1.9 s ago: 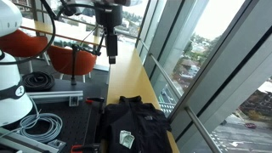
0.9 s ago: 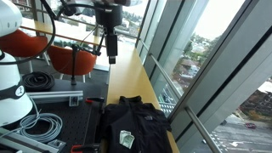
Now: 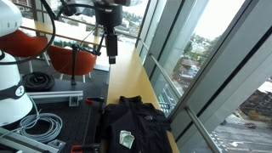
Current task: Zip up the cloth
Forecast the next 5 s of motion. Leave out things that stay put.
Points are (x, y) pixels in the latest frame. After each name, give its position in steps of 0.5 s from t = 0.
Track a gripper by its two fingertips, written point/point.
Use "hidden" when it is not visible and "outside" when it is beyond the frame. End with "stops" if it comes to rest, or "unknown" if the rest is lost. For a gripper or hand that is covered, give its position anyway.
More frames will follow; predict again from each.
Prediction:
gripper: (112, 64)/(110, 51) (112, 64)/(110, 51) (114, 71)/(112, 57) (122, 100)/(119, 82) (125, 126)/(121, 106) (137, 140)/(132, 120) (144, 150)/(138, 131) outside/(140, 137) outside/(139, 138) outside/(138, 140) outside/(139, 142)

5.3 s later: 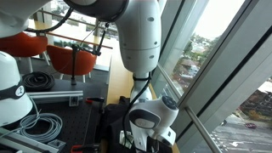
gripper: outside/(141, 145) (139, 150)/(139, 149) (138, 151)/(138, 149) (141, 146)/(141, 144) (141, 130)/(141, 129) (134, 117)/(133, 117) (132, 113)/(131, 112) (132, 105)/(131, 104) (131, 101)/(130, 100) (132, 97)/(131, 97) (132, 95)/(131, 95)

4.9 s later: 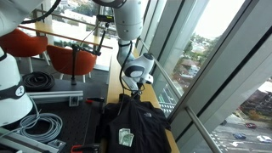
gripper: (133, 96)/(132, 95) (130, 94)/(130, 93) (131, 93)/(130, 92) (131, 92)/(127, 88) (133, 91)/(126, 84) (135, 93)/(129, 84) (134, 100)/(129, 88) (130, 111)/(125, 94) (129, 113)/(122, 93) (128, 111)/(121, 92) unknown

